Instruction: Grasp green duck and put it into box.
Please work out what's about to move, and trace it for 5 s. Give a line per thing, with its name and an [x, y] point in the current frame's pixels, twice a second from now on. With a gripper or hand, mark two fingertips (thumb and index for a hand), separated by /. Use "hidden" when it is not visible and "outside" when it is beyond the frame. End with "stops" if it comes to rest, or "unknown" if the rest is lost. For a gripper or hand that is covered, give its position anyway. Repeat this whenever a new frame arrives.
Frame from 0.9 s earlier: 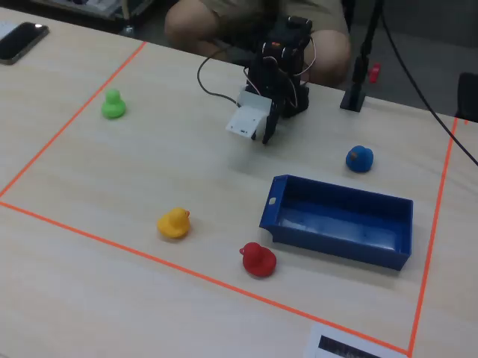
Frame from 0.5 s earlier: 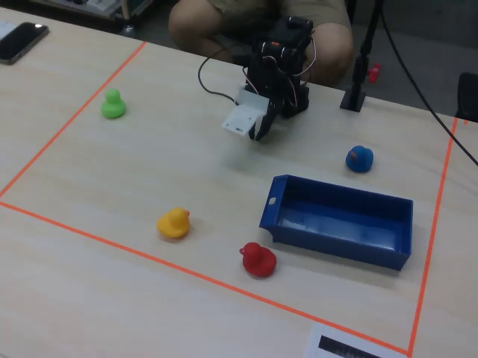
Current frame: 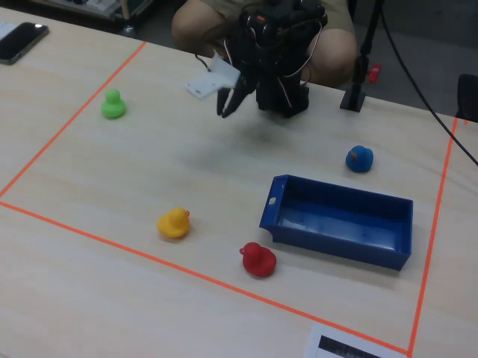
green duck: [114, 105] [114, 105] [114, 105] [114, 105] [115, 106] [113, 104] [113, 99] [182, 118] [268, 142] [355, 166] [368, 198]
black gripper: [219, 114]/[224, 117] [154, 77]/[155, 93] [117, 70]/[115, 91] [108, 82]/[106, 104] [106, 93]/[104, 116] [114, 97]/[114, 120] [116, 96]/[116, 109] [182, 115]/[187, 124] [265, 139]/[277, 147] [347, 163]/[367, 170] [300, 134]/[314, 137]
hand on the right: outside outside [461, 118]/[469, 125] [453, 120]/[462, 129] [440, 124]/[449, 135] [444, 128]/[454, 139] [452, 132]/[462, 142] outside outside outside outside

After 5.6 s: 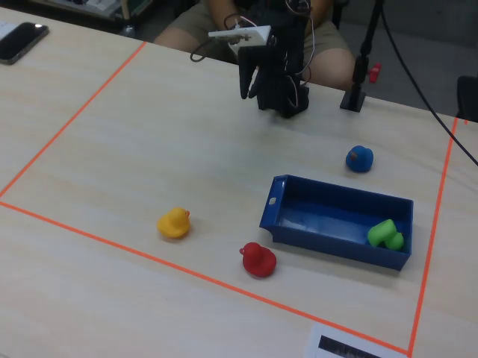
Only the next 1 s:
black gripper: [243, 98]/[250, 97] [253, 129]/[259, 129] [256, 141]/[264, 144]
hand on the left: outside [252, 57]/[249, 66] [184, 46]/[180, 55]

